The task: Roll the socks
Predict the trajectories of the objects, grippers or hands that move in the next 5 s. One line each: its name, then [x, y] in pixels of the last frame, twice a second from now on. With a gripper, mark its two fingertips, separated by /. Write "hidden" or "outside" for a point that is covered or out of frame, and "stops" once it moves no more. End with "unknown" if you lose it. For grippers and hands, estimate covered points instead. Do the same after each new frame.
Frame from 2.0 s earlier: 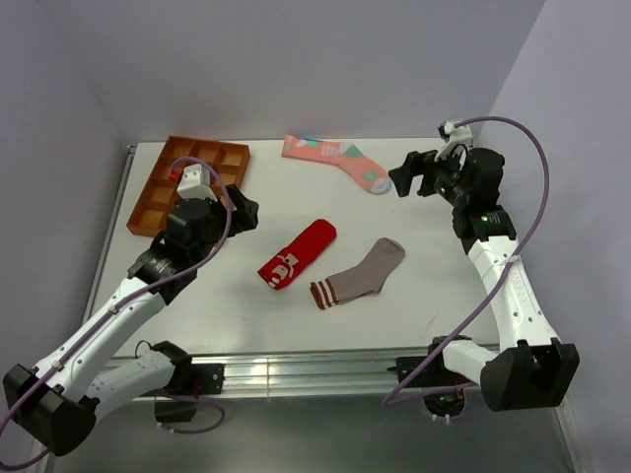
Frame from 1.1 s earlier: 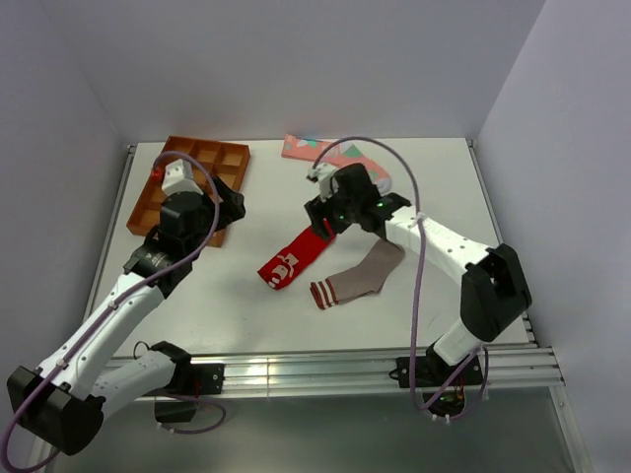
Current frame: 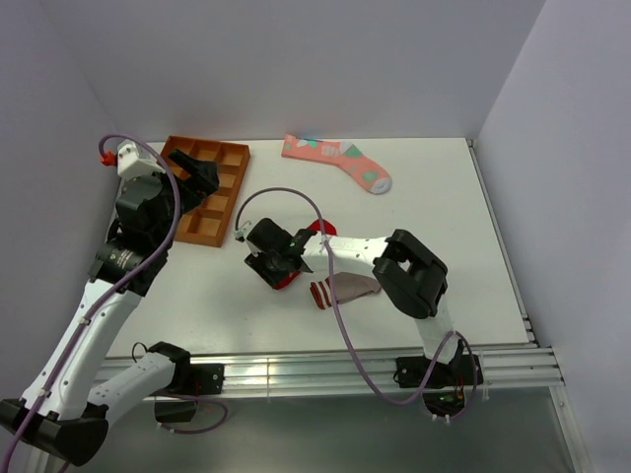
red sock with white pattern: [299, 254] [300, 254] [305, 256] [311, 258] [316, 261] [317, 263] [319, 265] [324, 263] stops
robot's left gripper: [185, 181]/[212, 163] [188, 187]/[215, 170] [189, 189]/[216, 172] [203, 207]/[224, 193] [229, 234]/[236, 230] [260, 256]/[267, 255] [284, 270]/[293, 273] [292, 280]/[301, 283] [292, 278]/[304, 282] stops
robot's right gripper: [268, 281]/[276, 272] [266, 285]/[275, 274] [270, 285]/[278, 276] [282, 285]/[283, 284] [302, 291]/[303, 290] [304, 296]/[305, 296] [306, 296]/[306, 295] [311, 291]/[311, 290] [312, 292]/[313, 292] [313, 292]/[313, 292] [313, 287]/[314, 287]

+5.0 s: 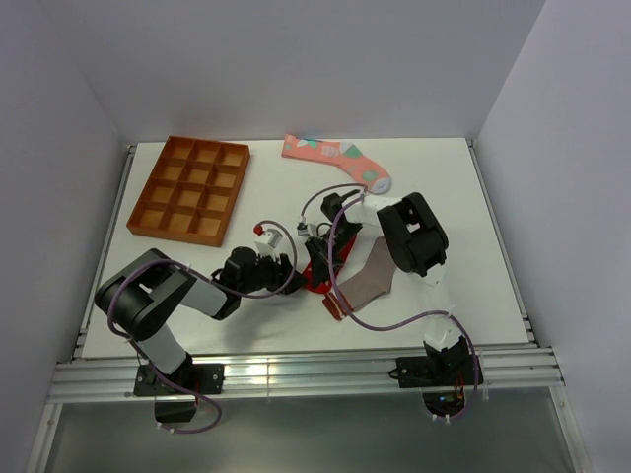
red sock with white pattern: [328, 260] [327, 260] [319, 256] [307, 255] [305, 257] [307, 257] [310, 259] [312, 259] stops
robot's left gripper: [297, 276]/[307, 279] [302, 275]/[304, 275] [297, 272]/[297, 272] [283, 277]/[283, 277] [284, 279]/[284, 279] [287, 281]/[287, 281] stops
robot's right gripper: [314, 287]/[314, 287] [314, 287]/[314, 287] [313, 275]/[321, 272] [324, 256]/[332, 250] [321, 279]/[325, 268] [309, 292]/[310, 280] [307, 282]/[309, 269] [311, 292]/[311, 280] [309, 300]/[308, 289] [309, 301]/[307, 291] [306, 289]/[306, 288]

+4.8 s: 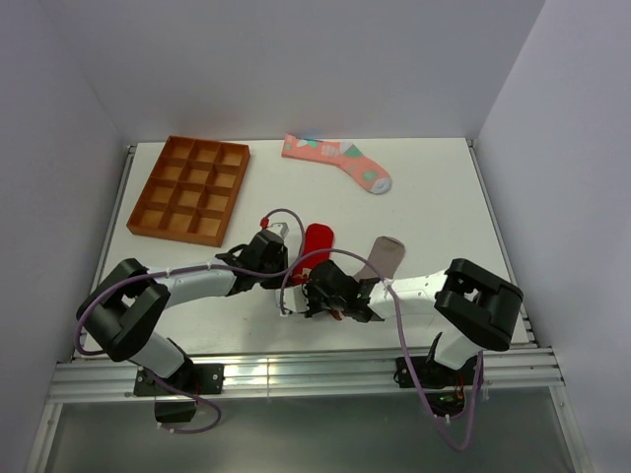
red sock with white pattern: [314, 256] [317, 260] [319, 259] [320, 260] [320, 260] [310, 256] [308, 251] [314, 252] [317, 254] [321, 253] [326, 254]
robot's left gripper: [291, 282]/[291, 282] [293, 274]/[295, 274] [300, 259]/[312, 256] [306, 245]/[322, 244] [319, 249]/[319, 249] [287, 243]/[287, 243] [277, 244]/[277, 244] [273, 250]/[274, 250] [297, 258]/[305, 260] [310, 264]/[318, 267] [314, 259]/[320, 261]
robot's right gripper: [307, 293]/[307, 288] [308, 288]/[308, 288] [323, 290]/[323, 290] [323, 290]/[323, 290] [323, 289]/[323, 289] [316, 281]/[316, 281] [312, 273]/[312, 273] [316, 282]/[316, 282] [320, 281]/[320, 281] [325, 279]/[325, 279] [329, 280]/[329, 280]

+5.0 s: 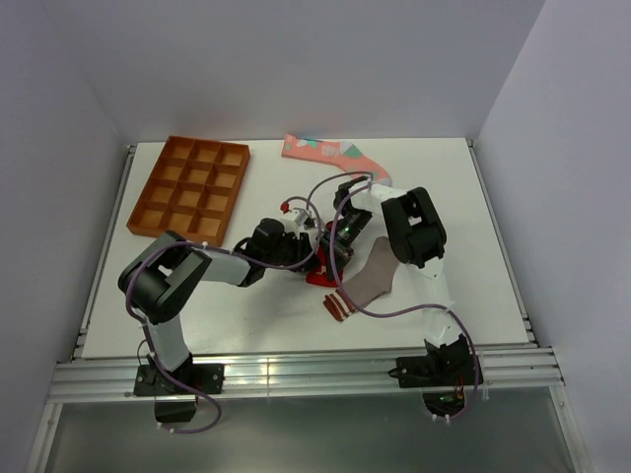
robot's left gripper: [313, 260]/[320, 262] [307, 264]/[316, 267] [314, 258]/[323, 265] [320, 269]/[328, 276] [322, 272]/[328, 277] [329, 275]/[329, 275] stops
robot's right gripper: [329, 281]/[329, 281] [332, 281]/[332, 281] [333, 280]/[333, 280] [335, 279]/[335, 279] [337, 279]/[337, 279] [336, 275]/[341, 275] [340, 251]/[348, 247] [343, 233]/[348, 230] [321, 230]/[323, 228] [314, 230]/[321, 226] [325, 215]/[337, 210]

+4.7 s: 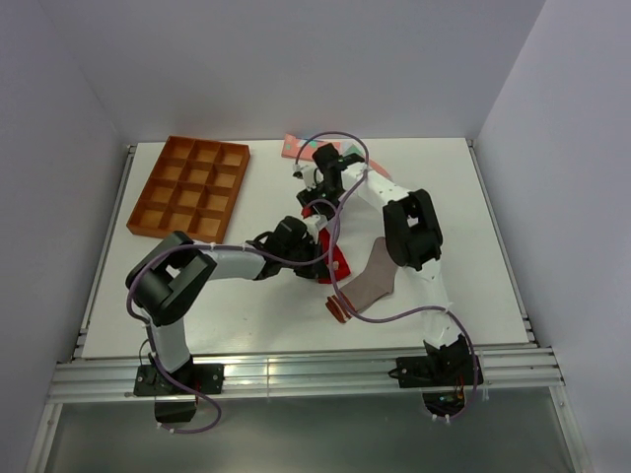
robot's left gripper: [329, 275]/[329, 275] [327, 276]/[327, 276] [325, 275]/[325, 275] [325, 277]/[325, 277] [325, 278]/[325, 278] [324, 278]/[324, 278] [322, 276]/[323, 276] [319, 263]/[321, 261] [312, 254]/[320, 251] [323, 246]/[333, 249] [327, 249]/[337, 254]
robot's right gripper: [312, 230]/[323, 223] [336, 203]/[349, 199] [357, 231]/[364, 222] [347, 277]/[348, 262] [334, 282]/[333, 266] [336, 285]/[334, 272] [335, 274]/[335, 272] [336, 263]/[336, 262] [340, 261]/[340, 261] stops

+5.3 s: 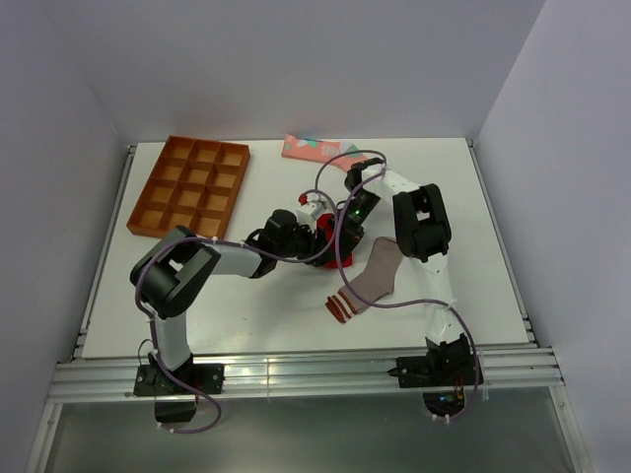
red sock with white pattern: [334, 241] [337, 243] [334, 243] [326, 256] [318, 263] [318, 266] [319, 266] [319, 264] [321, 259] stops
robot's left gripper: [327, 251]/[336, 256] [329, 257]/[335, 260] [332, 259]/[332, 259] [322, 272]/[322, 272] [316, 282]/[316, 282] [318, 285]/[318, 285] [318, 284]/[318, 284] [315, 283]/[318, 280] [311, 267]/[316, 263] [309, 262]/[314, 258] [310, 252]/[319, 252]
robot's right gripper: [342, 260]/[342, 260] [343, 261]/[343, 261] [344, 258]/[349, 253] [354, 244]/[359, 235] [344, 268]/[346, 253] [333, 289]/[331, 272] [330, 291]/[328, 279] [328, 282]/[328, 278] [331, 270]/[331, 267] [333, 272]/[333, 270] [334, 272]/[334, 270]

